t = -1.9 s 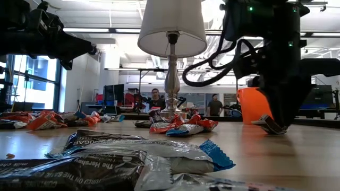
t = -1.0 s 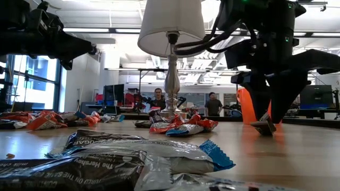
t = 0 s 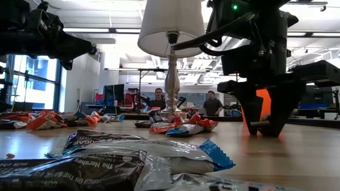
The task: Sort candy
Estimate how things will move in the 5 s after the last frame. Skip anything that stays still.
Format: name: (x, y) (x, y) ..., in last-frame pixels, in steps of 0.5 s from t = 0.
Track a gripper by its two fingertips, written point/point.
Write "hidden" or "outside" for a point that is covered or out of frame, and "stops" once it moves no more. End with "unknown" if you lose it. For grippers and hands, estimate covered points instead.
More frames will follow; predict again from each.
dark brown wrapped candy bar: (263, 126) (274, 116) (282, 108) hidden hidden hidden hidden hidden hidden hidden hidden
robot's right gripper: (273, 147)/(255, 143) (261, 144)/(260, 143) (299, 104)/(299, 104) outside outside outside outside outside (277, 33)/(281, 34) (203, 54)/(212, 55) (197, 98)/(207, 100)

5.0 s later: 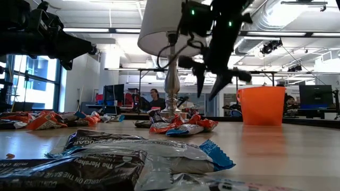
robot's right gripper: (197, 98)/(207, 100) (188, 106)/(198, 110) (190, 109)/(200, 113) (192, 125)/(203, 130) (199, 131)/(200, 131) (196, 99)/(197, 99) (208, 47)/(208, 48) outside outside outside outside

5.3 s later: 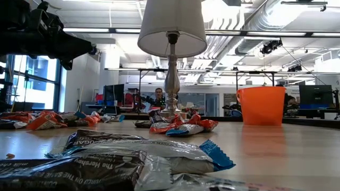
robot's right gripper: outside (229, 30)/(236, 35) (191, 78)/(202, 80) (176, 97)/(187, 99) (177, 118)/(188, 119) (182, 120)/(193, 120) (185, 125)/(190, 125) (195, 107)/(196, 107) (183, 38)/(183, 39) outside outside

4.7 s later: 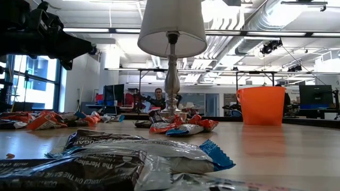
robot's right gripper: outside outside outside outside outside (271, 21)/(287, 28) (207, 56)/(211, 58) (201, 85)/(202, 84) (193, 97)/(198, 97) (192, 114)/(197, 114) (188, 125)/(194, 126)

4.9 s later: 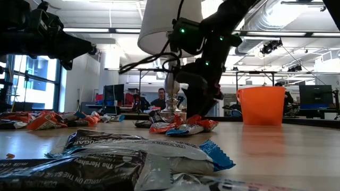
dark brown wrapped candy bar: hidden hidden (206, 98) (205, 52) (205, 2) hidden hidden hidden hidden hidden hidden
orange wrapped candy: (206, 125) (210, 125) (214, 126) stops
robot's right gripper: (188, 124)/(194, 124) (193, 129)/(196, 129) (199, 116)/(199, 116) (202, 60)/(202, 60) outside outside outside outside (260, 12)/(273, 19) (159, 58)/(171, 63) (147, 98)/(158, 100)

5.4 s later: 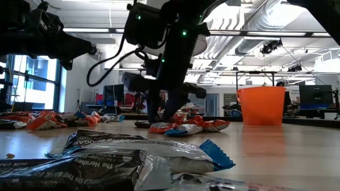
dark brown wrapped candy bar: (158, 117) (158, 117) (159, 117) (200, 79) (251, 31) (282, 3) hidden hidden hidden hidden hidden
robot's right gripper: (150, 120)/(162, 120) (156, 120)/(159, 120) (158, 122)/(158, 122) (169, 77)/(169, 77) (241, 27)/(242, 27) outside outside outside outside outside (204, 33)/(211, 43)

